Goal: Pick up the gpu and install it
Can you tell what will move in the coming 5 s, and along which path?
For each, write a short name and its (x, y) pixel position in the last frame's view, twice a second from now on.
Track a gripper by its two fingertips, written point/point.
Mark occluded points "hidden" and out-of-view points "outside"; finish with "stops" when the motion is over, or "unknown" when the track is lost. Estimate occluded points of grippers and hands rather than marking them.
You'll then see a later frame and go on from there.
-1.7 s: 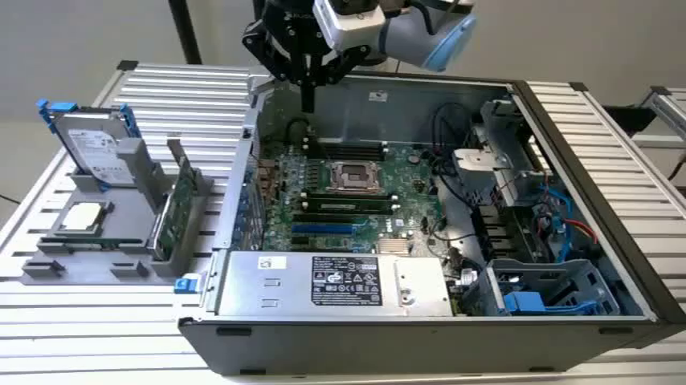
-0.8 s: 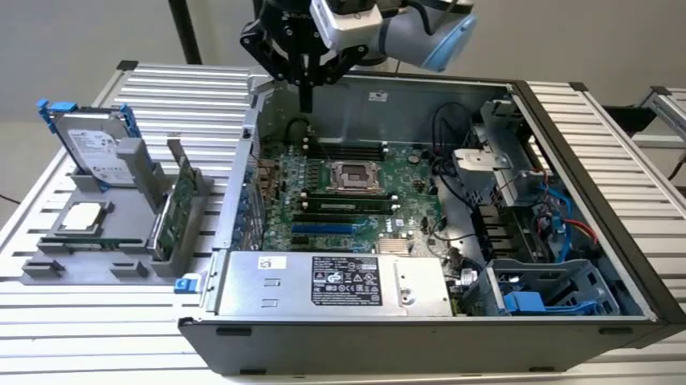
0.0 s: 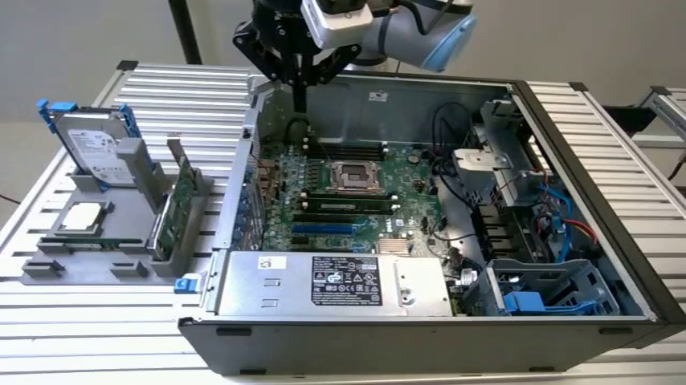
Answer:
gripper: (301, 109)/(301, 109) (298, 109)/(298, 109) (294, 109)/(294, 109) (290, 109)/(290, 109) (288, 109)/(288, 109) (284, 108)/(284, 108) (282, 108)/(282, 108) (279, 108)/(279, 108) (276, 108)/(276, 108) (273, 108)/(273, 108) (270, 108)/(270, 108)

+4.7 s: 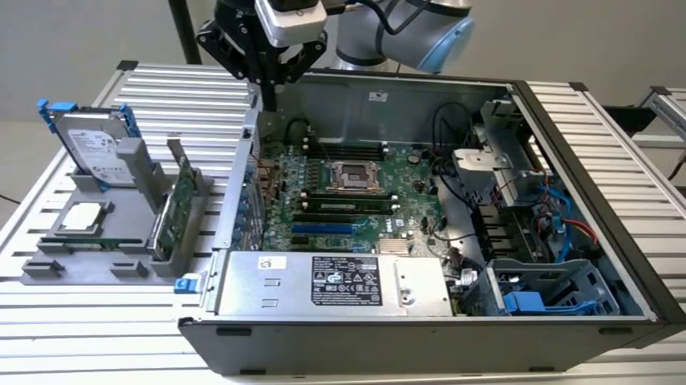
gripper: (272, 108)/(272, 108) (268, 108)/(268, 108) (264, 108)/(264, 108) (260, 108)/(260, 108) (256, 108)/(256, 108) (252, 108)/(252, 108) (249, 108)/(249, 108) (246, 108)/(246, 108) (242, 107)/(242, 107) (239, 107)/(239, 107) (235, 107)/(235, 107)

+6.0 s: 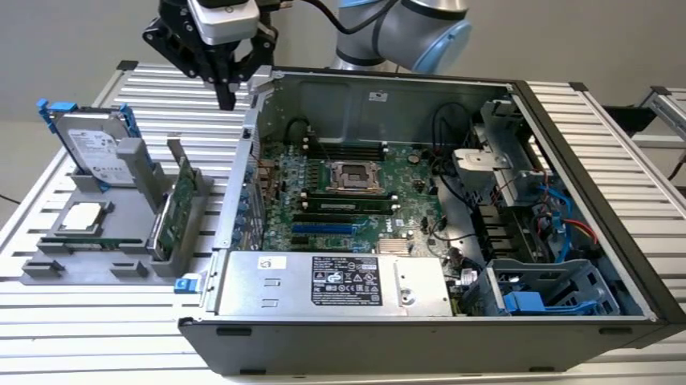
gripper: (229, 107)/(229, 107) (226, 107)/(226, 107) (223, 107)/(223, 107) (220, 107)/(220, 107) (217, 107)/(217, 107) (214, 107)/(214, 107) (212, 107)/(212, 107) (209, 107)/(209, 107) (206, 107)/(206, 107) stops

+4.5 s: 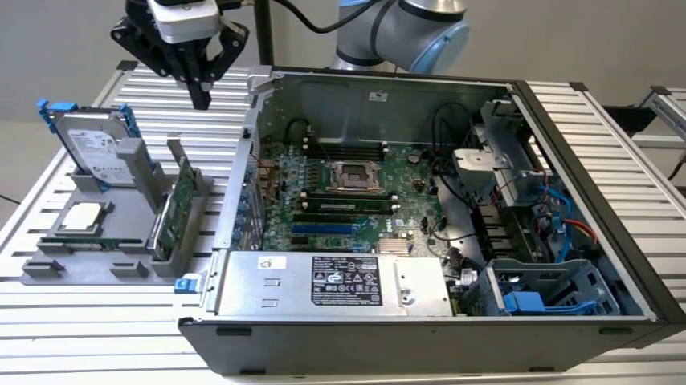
gripper: (204, 107)/(204, 107) (201, 106)/(201, 106) (198, 106)/(198, 106) (195, 106)/(195, 106) (193, 106)/(193, 106) (190, 106)/(190, 106) (187, 106)/(187, 106) (183, 106)/(183, 106) (178, 106)/(178, 106) (174, 106)/(174, 106) (171, 106)/(171, 106)

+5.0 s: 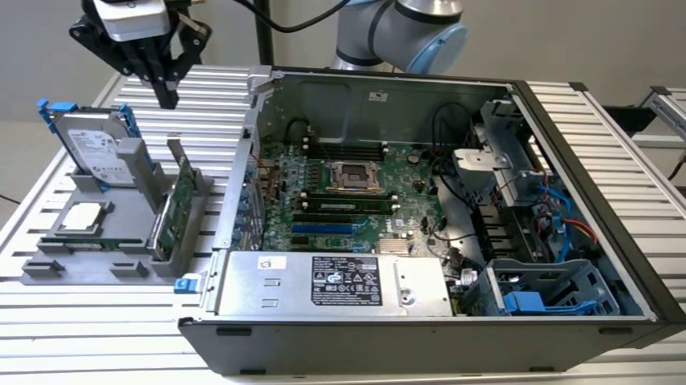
gripper: (171, 106)/(171, 106) (167, 106)/(167, 106) (162, 106)/(162, 106) (157, 105)/(157, 105) (152, 105)/(152, 105) (148, 105)/(148, 105) (144, 105)/(144, 105) stops

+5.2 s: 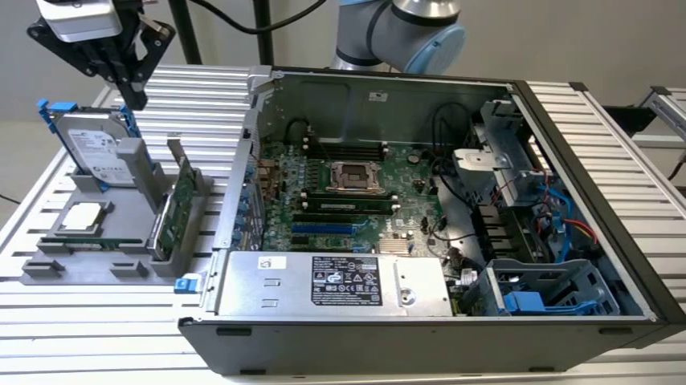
gripper: (139, 107)/(139, 107) (137, 110)/(137, 110) (135, 114)/(135, 114) (133, 118)/(133, 118) (131, 123)/(131, 123) (128, 128)/(128, 128) (125, 133)/(125, 133) (123, 138)/(123, 138) (120, 142)/(120, 142) stops

